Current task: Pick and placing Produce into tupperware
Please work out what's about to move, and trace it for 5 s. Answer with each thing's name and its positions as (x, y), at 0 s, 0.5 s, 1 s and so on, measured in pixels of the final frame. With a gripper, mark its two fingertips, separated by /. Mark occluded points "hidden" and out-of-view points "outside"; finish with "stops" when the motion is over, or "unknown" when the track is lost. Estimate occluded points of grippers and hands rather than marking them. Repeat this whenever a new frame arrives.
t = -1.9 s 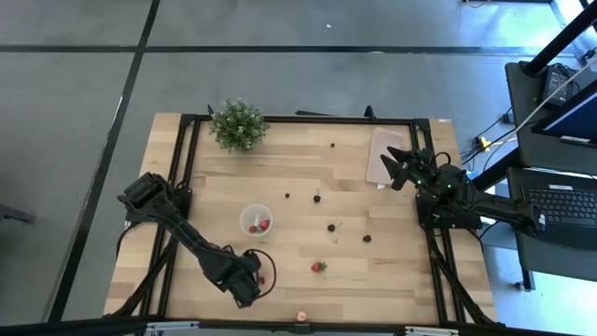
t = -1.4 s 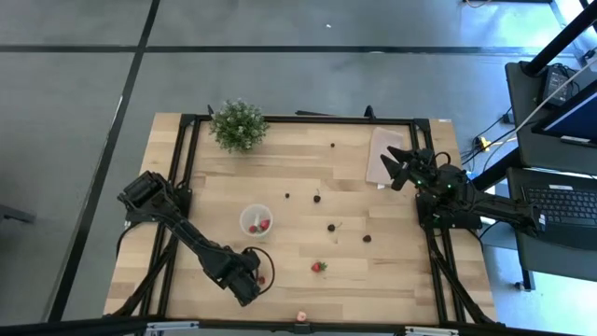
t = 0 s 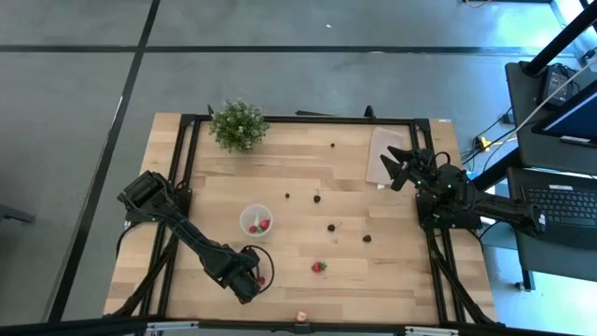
robot's left gripper: (240, 275)/(243, 279) (248, 267)/(251, 272) (261, 218)/(265, 223) (257, 214)/(261, 219) (258, 216)/(262, 222) (258, 217)/(262, 223) (275, 226)/(277, 232) (278, 235)/(281, 250) (265, 259)/(266, 274) (259, 273)/(263, 285) (260, 272)/(268, 282)

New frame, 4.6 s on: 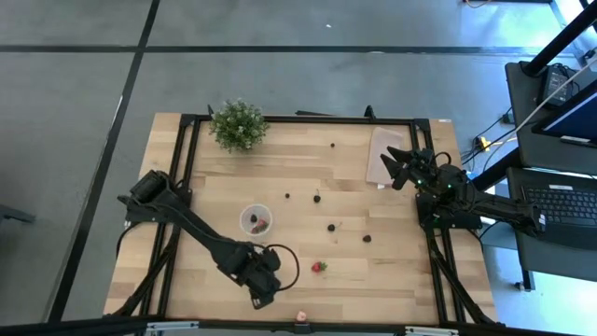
robot's left gripper: (259, 273)/(264, 286) (259, 272)/(268, 282) (259, 276)/(267, 286) (257, 278)/(266, 288) (259, 277)/(266, 285) (260, 277)/(264, 281) (269, 269)/(272, 274) (256, 229)/(259, 233) (253, 208)/(257, 212) (253, 211)/(258, 215) (255, 211)/(260, 216)

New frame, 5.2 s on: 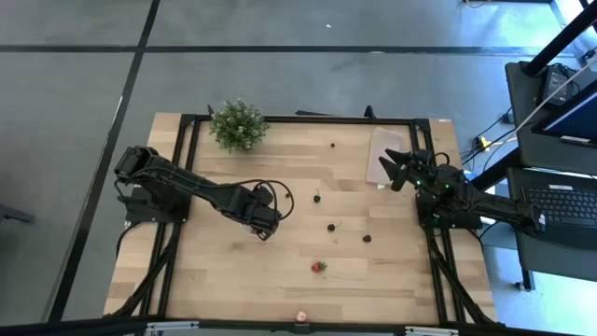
robot's left gripper: (255, 211)/(261, 217) (266, 202)/(274, 213) (276, 184)/(284, 194) (285, 186)/(291, 195) (286, 191)/(292, 200) (288, 193)/(292, 199) (286, 195)/(289, 200) (288, 197)/(289, 198) (291, 195)/(292, 196) (269, 198)/(269, 200) (252, 219)/(252, 220)

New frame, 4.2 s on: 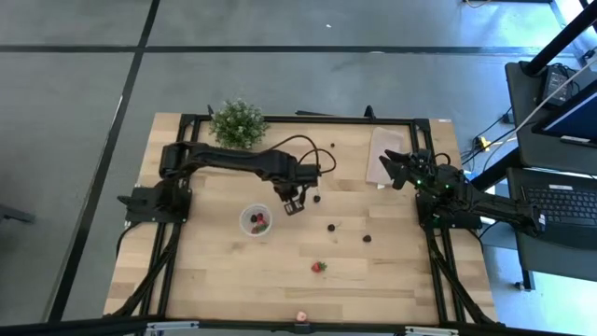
robot's left gripper: (288, 192)/(289, 194) (260, 207)/(261, 210) (254, 223)/(255, 226) (254, 221)/(256, 224) (257, 218)/(259, 223) (260, 204)/(264, 210) (248, 159)/(251, 166) (242, 167)/(243, 170) (237, 169)/(237, 170) (231, 180)/(232, 183) (224, 175)/(224, 180)
robot's right gripper: (380, 157)/(386, 151) (380, 157)/(385, 151) (380, 157)/(385, 151) (380, 157)/(385, 151) (380, 157)/(385, 151) (380, 157)/(385, 151) (386, 154)/(389, 145) (349, 160)/(357, 146) (310, 165)/(319, 151) (299, 175)/(308, 161) (302, 188)/(309, 170)

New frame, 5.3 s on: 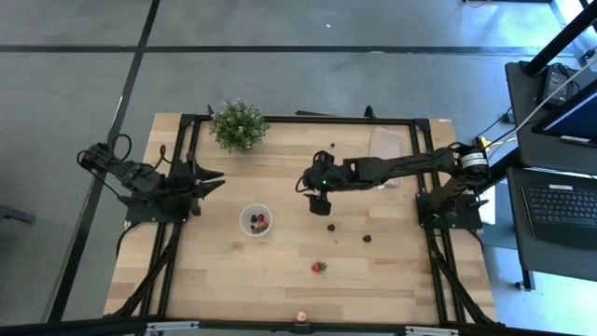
robot's right gripper: (304, 196)/(307, 176) (305, 196)/(313, 178) (308, 203)/(320, 190) (308, 205)/(322, 194) (308, 205)/(322, 195) (311, 203)/(321, 196) (313, 203)/(318, 199) (313, 203)/(318, 199) (292, 201)/(296, 196) (259, 205)/(261, 197) (251, 226)/(252, 220)

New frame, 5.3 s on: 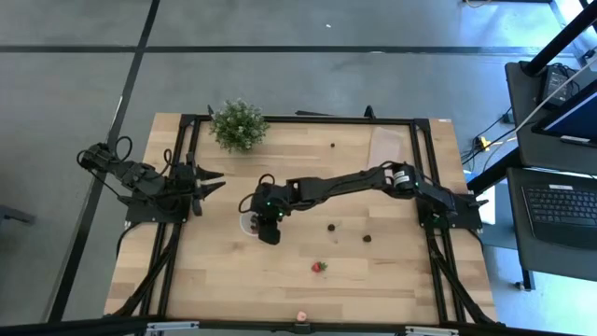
robot's right gripper: (255, 229)/(256, 222) (255, 230)/(256, 221) (253, 223)/(254, 209) (307, 220)/(303, 205) (326, 237)/(320, 224) (333, 237)/(329, 224) (334, 233)/(331, 224) (333, 231)/(331, 225) (290, 215)/(290, 208) (252, 214)/(251, 206) (254, 223)/(253, 216)

